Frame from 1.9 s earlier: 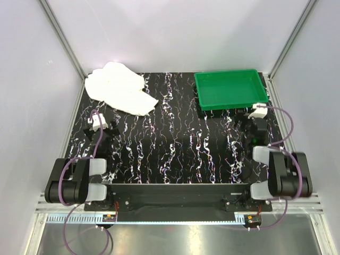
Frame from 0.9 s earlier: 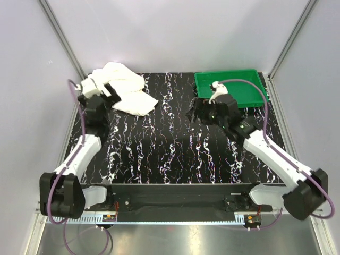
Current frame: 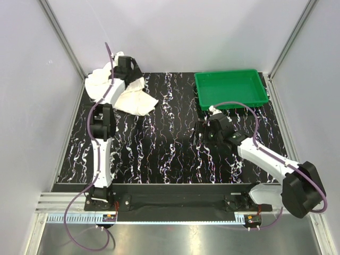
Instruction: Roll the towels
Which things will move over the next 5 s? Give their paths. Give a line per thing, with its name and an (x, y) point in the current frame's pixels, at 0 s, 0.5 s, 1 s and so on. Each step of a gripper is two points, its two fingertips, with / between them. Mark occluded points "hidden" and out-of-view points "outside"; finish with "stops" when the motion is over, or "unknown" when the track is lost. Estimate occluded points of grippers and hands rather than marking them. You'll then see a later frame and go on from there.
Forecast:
white towel: (123, 95) (123, 95) (129, 97) (136, 103) (139, 106) (139, 106) (139, 106) (144, 106) (158, 106) (171, 122) (173, 124)
white towel: (114, 82) (114, 82) (127, 76) (124, 81) (123, 84) (123, 84) (123, 84) (126, 85) (136, 89) (149, 98) (152, 103)
robot's left gripper: (124, 82)/(138, 75) (134, 74)/(134, 74) (114, 20)/(118, 18) (137, 133)/(150, 130) (143, 155)/(154, 153) (147, 159)/(158, 158) (148, 158)/(158, 156) (147, 158)/(158, 156) (145, 158)/(155, 156) (136, 145)/(152, 141) (135, 78)/(151, 72)
robot's right gripper: (190, 141)/(206, 142) (190, 144)/(205, 146) (200, 137)/(216, 139) (210, 139)/(227, 143) (174, 115)/(189, 116) (164, 113)/(175, 110) (168, 120)/(176, 116) (176, 117)/(176, 117) (216, 107)/(216, 107) (217, 141)/(217, 141) (219, 126)/(219, 126)

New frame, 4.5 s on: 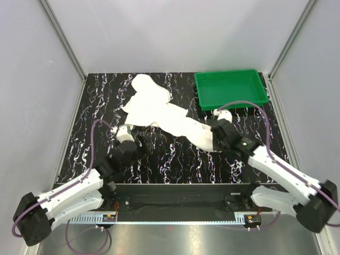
white towel: (171, 122) (173, 124) (173, 124) (168, 122) (177, 145) (178, 148) (178, 148) (178, 149) (175, 146) (167, 141) (162, 137)
white towel: (149, 98) (152, 103) (152, 104) (144, 100) (103, 84) (100, 93) (101, 97) stops
robot's left gripper: (138, 148)/(152, 144) (134, 81)/(150, 74) (137, 92)/(151, 88) (122, 86)/(124, 85) (68, 61)/(82, 50) (91, 116)/(105, 105) (108, 152)/(119, 140) (114, 153)/(122, 143) (122, 147)/(122, 147) (116, 106)/(116, 106) (127, 111)/(138, 104)
robot's right gripper: (216, 142)/(216, 142) (220, 125)/(220, 125) (220, 133)/(220, 133) (223, 133)/(223, 133) (232, 137)/(232, 137) (231, 139)/(231, 139) (226, 144)/(226, 144) stops

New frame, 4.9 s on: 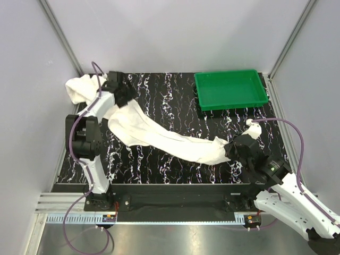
white towel: (162, 137) (162, 137) (162, 137) (162, 137) (162, 137) (171, 133) (174, 153) (174, 163) (175, 160) (176, 157) (176, 157)
robot's left gripper: (127, 103)/(137, 96) (119, 136)/(128, 130) (122, 147)/(130, 140) (123, 141)/(131, 135) (127, 137)/(127, 137) (104, 117)/(104, 117) (90, 130)/(90, 130) (121, 132)/(122, 132) (121, 115)/(132, 108) (118, 133)/(126, 128) (123, 141)/(133, 136)
robot's right gripper: (226, 146)/(226, 146) (225, 145)/(225, 145) (225, 145)/(225, 145) (225, 145)/(225, 145) (225, 145)/(225, 145) (241, 130)/(241, 130) (268, 138)/(268, 138) (243, 136)/(243, 136) (235, 117)/(250, 125) (230, 117)/(245, 126) (223, 131)/(236, 139)

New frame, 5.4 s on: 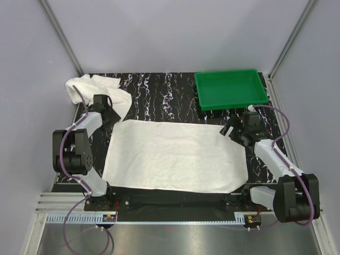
white towel: (175, 156) (175, 156) (175, 156) (175, 155) (174, 149) (173, 142) stops
robot's left gripper: (109, 128)/(117, 121) (103, 147)/(111, 137) (111, 168)/(120, 158) (105, 168)/(114, 159) (107, 166)/(116, 157) (107, 152)/(115, 143) (101, 148)/(112, 139) (106, 144)/(118, 137) (108, 143)/(120, 137) (102, 151)/(117, 140) (107, 169)/(117, 153)
robot's right gripper: (221, 132)/(235, 139) (223, 125)/(237, 134) (216, 127)/(230, 134) (212, 135)/(226, 142) (209, 121)/(220, 130) (212, 116)/(225, 124) (224, 142)/(235, 151) (217, 161)/(230, 171) (219, 165)/(228, 172) (222, 167)/(222, 168) (220, 162)/(220, 162)

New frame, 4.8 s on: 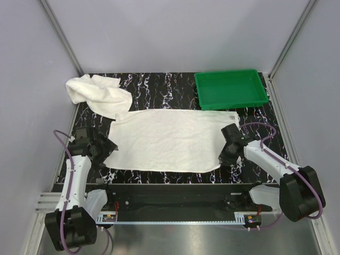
robot's left gripper: (105, 164)/(116, 149) (106, 171)/(114, 154) (107, 169)/(112, 160) (109, 160)/(109, 159) (106, 154)/(107, 153) (104, 155)/(104, 155) (104, 136)/(104, 136) (109, 123)/(109, 123) (113, 121)/(113, 121) (107, 124)/(118, 115) (99, 121)/(112, 110)
robot's right gripper: (221, 163)/(221, 163) (218, 160)/(218, 160) (217, 160)/(217, 160) (217, 161)/(217, 161) (222, 163)/(222, 163) (226, 165)/(226, 165) (221, 141)/(221, 141) (225, 134)/(225, 134) (224, 131)/(224, 131) (223, 117)/(238, 122) (224, 131)/(232, 134)

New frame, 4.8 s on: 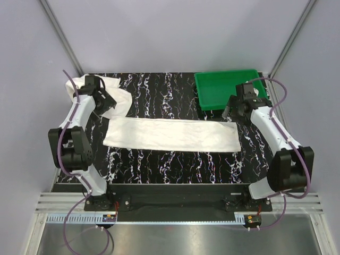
white towel: (173, 135) (173, 135) (173, 135) (173, 135) (173, 135) (173, 135) (173, 135) (177, 136) (184, 137) (179, 138) (170, 136)
robot's left gripper: (100, 119)/(113, 108) (103, 134)/(116, 125) (103, 138)/(117, 130) (105, 138)/(119, 130) (108, 137)/(122, 129) (110, 137)/(124, 129) (110, 137)/(124, 130) (112, 137)/(126, 131) (111, 139)/(126, 133) (111, 139)/(126, 133) (106, 143)/(121, 136)
robot's right gripper: (226, 118)/(240, 124) (222, 135)/(225, 136) (235, 123)/(241, 126) (233, 130)/(246, 141) (229, 148)/(237, 159) (237, 147)/(243, 157) (238, 148)/(239, 149) (245, 146)/(245, 146) (259, 139)/(259, 139) (231, 118)/(231, 118) (186, 107)/(186, 107)

